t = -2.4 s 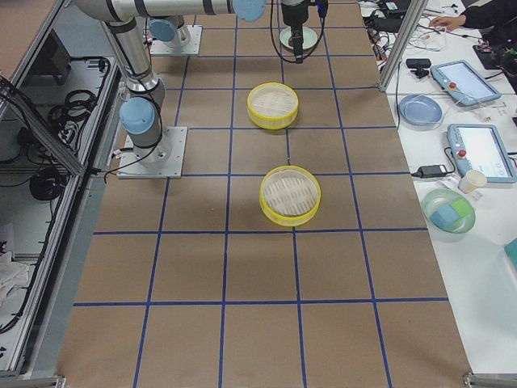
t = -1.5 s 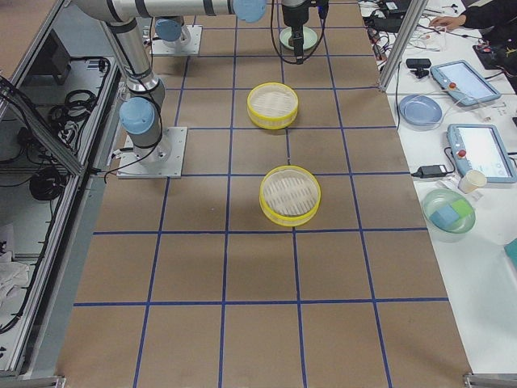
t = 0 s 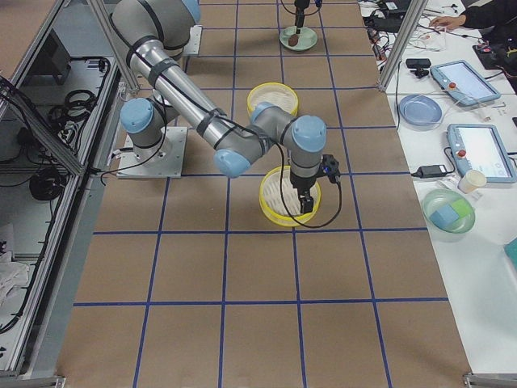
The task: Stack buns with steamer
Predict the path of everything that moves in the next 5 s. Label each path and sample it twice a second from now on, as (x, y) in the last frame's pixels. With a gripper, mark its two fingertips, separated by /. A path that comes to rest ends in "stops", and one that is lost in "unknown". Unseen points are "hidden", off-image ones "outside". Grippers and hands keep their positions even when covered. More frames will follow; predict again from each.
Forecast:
yellow steamer basket: (290, 196) (290, 196) (291, 195) (293, 194) (293, 176) (292, 148) (288, 125) (282, 103) (279, 93) stops
white bun: (301, 41) (301, 41) (300, 42) (300, 43) (280, 69) hidden hidden hidden hidden hidden hidden
robot's left gripper: (297, 29)/(298, 36) (296, 34)/(296, 36) (299, 31)/(299, 31) (299, 41)/(299, 41) (279, 68)/(279, 68) (269, 81)/(270, 84) (276, 62)/(278, 73) (285, 27)/(286, 38) (291, 9)/(291, 18) (299, 19)/(298, 28) (302, 25)/(301, 34)
robot's right gripper: (297, 189)/(304, 212) (297, 210)/(303, 232) (299, 214)/(303, 229) (302, 218)/(302, 220) (303, 201)/(304, 202) (302, 169)/(303, 170) (302, 140)/(302, 142) (291, 117)/(292, 119) (281, 103)/(282, 104) (281, 105)/(281, 106) (284, 108)/(284, 109)

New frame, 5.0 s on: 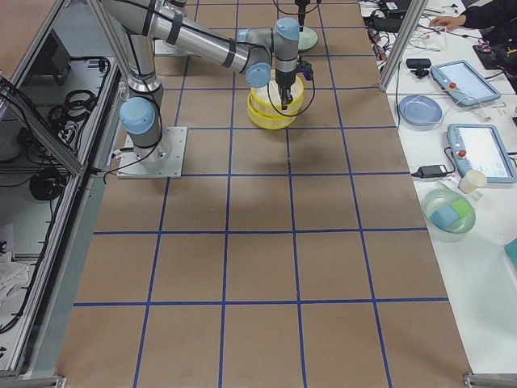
brown bun: hidden hidden hidden hidden hidden hidden hidden (279, 44) (269, 59) (275, 77) (274, 80)
robot's left gripper: (302, 25)/(301, 34) (299, 29)/(299, 37) (296, 35)/(298, 43) (294, 40)/(295, 46) (296, 41)/(296, 42) (300, 28)/(300, 29) (294, 28)/(294, 30) (283, 42)/(284, 44) (273, 60)/(273, 62) (270, 70)/(270, 73) (273, 59)/(273, 70)
robot's right gripper: (284, 108)/(284, 109) (283, 111)/(283, 112) (281, 110)/(282, 111) (280, 111)/(280, 112) (279, 110)/(280, 112) (283, 95)/(288, 106) (280, 46)/(284, 61) (278, 28)/(280, 44) (277, 31)/(279, 47) stops

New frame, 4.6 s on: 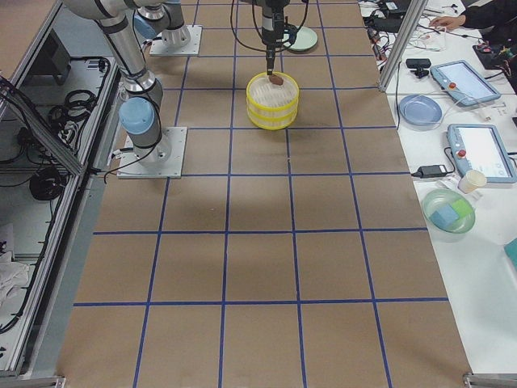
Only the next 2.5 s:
robot's left gripper: (270, 70)/(270, 74) (274, 55)/(274, 67) (281, 13)/(281, 24) outside outside outside

